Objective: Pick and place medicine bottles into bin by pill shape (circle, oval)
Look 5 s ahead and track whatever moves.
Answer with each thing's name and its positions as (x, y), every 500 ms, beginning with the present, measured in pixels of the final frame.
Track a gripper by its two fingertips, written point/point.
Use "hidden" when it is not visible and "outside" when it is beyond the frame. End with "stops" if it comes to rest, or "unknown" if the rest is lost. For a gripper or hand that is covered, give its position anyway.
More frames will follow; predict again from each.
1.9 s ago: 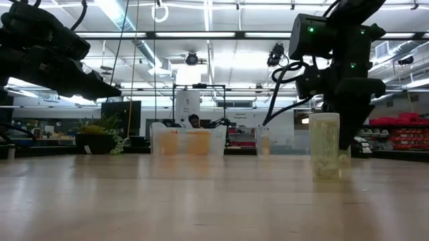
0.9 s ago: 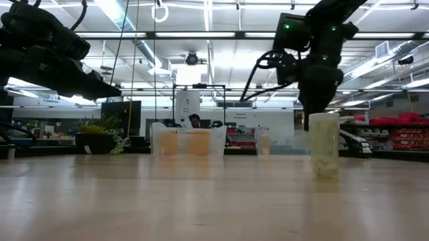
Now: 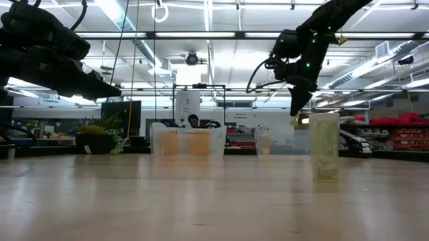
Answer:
yellow pill bottle with white cap: (295, 116) (300, 130) (303, 141) (304, 144) stops
robot's right gripper: (294, 115)/(295, 115) (300, 127)/(303, 127) (299, 141)/(302, 141) (304, 142)/(307, 142) (304, 142)/(307, 142) (301, 139)/(305, 139) (285, 128)/(289, 128) (269, 125)/(272, 125) (268, 116)/(270, 117) (259, 100)/(254, 105) (283, 73)/(269, 83)

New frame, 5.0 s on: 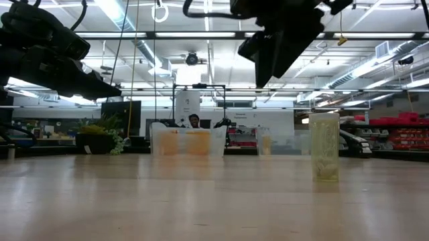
yellow pill bottle with white cap: (324, 147) (324, 147) (324, 147) (324, 147) (323, 147) (312, 147) (278, 122) (274, 106) (272, 129) (274, 142) (276, 144)
robot's right gripper: (283, 73)/(269, 83) (287, 63)/(268, 73) (323, 107)/(295, 114) (332, 113)/(302, 117) (339, 132)/(313, 132) (318, 134)/(305, 134) (281, 116)/(277, 115) (275, 101)/(275, 101) (272, 126)/(272, 126) (272, 133)/(273, 133) (275, 138)/(276, 138)

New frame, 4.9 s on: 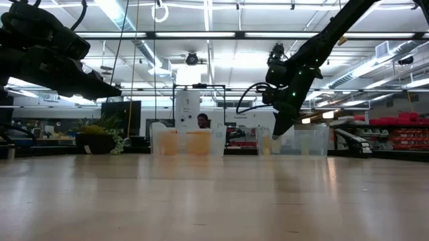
robot's right gripper: (275, 138)/(276, 138) (274, 138)/(276, 138) (276, 138)/(277, 139) (276, 138)/(277, 139) (275, 137)/(277, 138) (276, 123)/(277, 124) (278, 97)/(278, 100) (296, 76)/(290, 82) (389, 87)/(368, 96) outside outside

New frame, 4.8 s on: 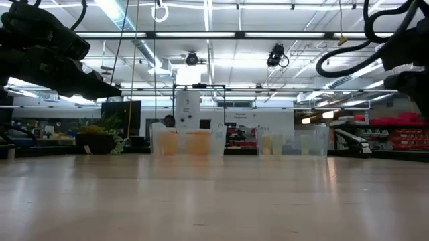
yellow pill bottle with white cap: hidden hidden hidden (412, 137) (351, 120) (302, 111) (305, 129) (305, 138) (307, 143) stops
robot's right gripper: outside outside outside (412, 128)/(399, 128) (325, 116)/(322, 116) (302, 103)/(302, 102) (303, 123)/(303, 122) (304, 131)/(304, 130) (305, 136)/(306, 136) stops

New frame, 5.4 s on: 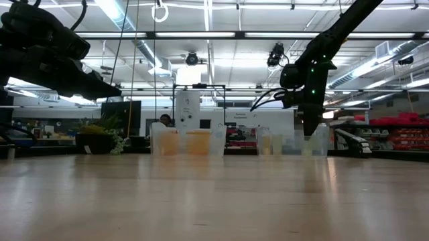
robot's right gripper: (307, 139)/(308, 138) (305, 132)/(307, 132) (303, 119)/(306, 120) (296, 86)/(299, 90) (297, 75)/(298, 82) (295, 53)/(293, 63) (292, 28)/(290, 39) (296, 25)/(298, 38) (312, 32)/(309, 44) (330, 43)/(323, 55) (332, 50)/(326, 61)

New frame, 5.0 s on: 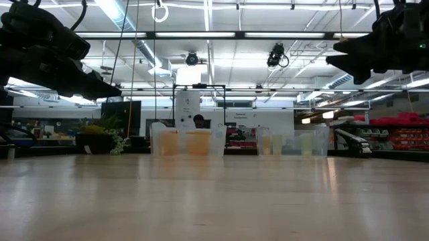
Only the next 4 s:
robot's left gripper: (120, 94)/(112, 91) (120, 94)/(112, 91) (120, 91)/(112, 87) (116, 67)/(108, 61) (116, 55)/(109, 49) stops

